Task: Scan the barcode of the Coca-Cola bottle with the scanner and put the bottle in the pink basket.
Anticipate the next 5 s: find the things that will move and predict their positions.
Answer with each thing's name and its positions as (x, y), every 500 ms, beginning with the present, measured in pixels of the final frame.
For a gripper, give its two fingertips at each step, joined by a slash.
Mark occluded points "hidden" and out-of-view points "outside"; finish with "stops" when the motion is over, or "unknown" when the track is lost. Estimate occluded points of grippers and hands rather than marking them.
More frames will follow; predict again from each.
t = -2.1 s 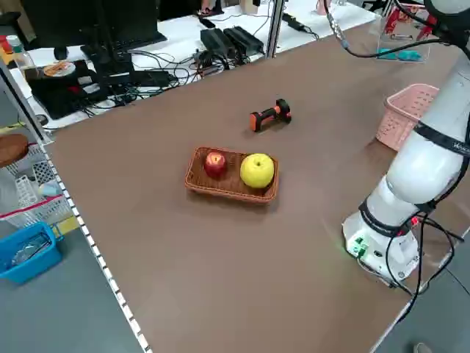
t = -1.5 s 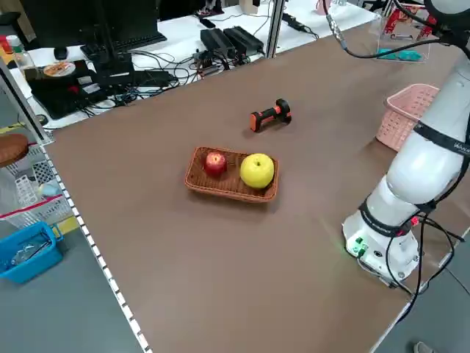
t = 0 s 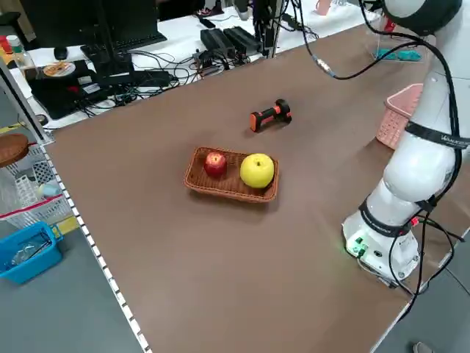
black and orange barcode scanner: (270, 115) (270, 115) (270, 115) (270, 115) (270, 115) (270, 115) (270, 115) (270, 115) (269, 114) (270, 110) (272, 100)
left gripper: (267, 56)/(259, 49) (272, 70)/(261, 62) (277, 85)/(264, 76) (283, 99)/(266, 89) (282, 107)/(265, 94) (281, 114)/(264, 100) (280, 116)/(264, 103) (278, 116)/(266, 106) (276, 117)/(269, 109) (275, 113)/(271, 107) (277, 102)/(272, 97)

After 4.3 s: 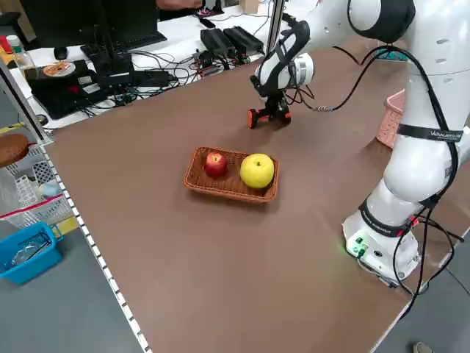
black and orange barcode scanner: (269, 114) (271, 104) (273, 94) (278, 85) (287, 78) (295, 70) (301, 63) stops
red Coca-Cola bottle: hidden hidden hidden hidden hidden (353, 46) (348, 51) (341, 55) (338, 54) stops
left gripper: (275, 117)/(270, 111) (276, 106)/(272, 101) (278, 96)/(273, 91) (283, 87)/(277, 81) (292, 79)/(286, 74) (300, 71)/(295, 66) (306, 64)/(301, 59) stops
right gripper: outside outside outside outside outside (358, 30)/(364, 33) (354, 34)/(360, 37) (349, 37)/(355, 41) stops

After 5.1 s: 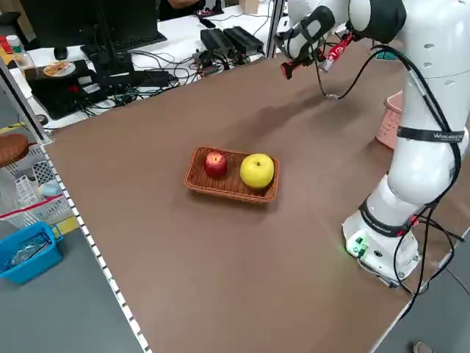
black and orange barcode scanner: (303, 61) (303, 61) (303, 61) (294, 73) (283, 88) (272, 102) (271, 107) (270, 112) stops
red Coca-Cola bottle: (336, 53) (336, 50) (336, 46) hidden hidden hidden hidden hidden hidden hidden (410, 110)
left gripper: (308, 63)/(303, 57) (307, 63)/(302, 57) (307, 63)/(302, 57) (299, 74)/(294, 69) (289, 89)/(283, 84) (279, 104)/(273, 99) (280, 109)/(270, 101) (281, 114)/(266, 103) (272, 106)/(255, 95) (256, 88)/(240, 80) (240, 71)/(224, 65)
right gripper: (345, 35)/(352, 39) (346, 32)/(352, 36) (346, 29)/(353, 33) outside outside outside outside outside outside outside (416, 92)/(422, 94)

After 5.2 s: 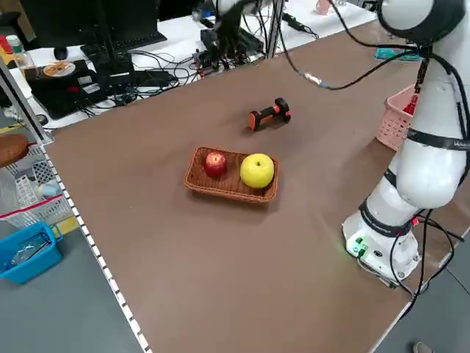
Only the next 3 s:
left gripper: (234, 64)/(218, 59) (228, 35)/(219, 27) (230, 24)/(223, 15) stops

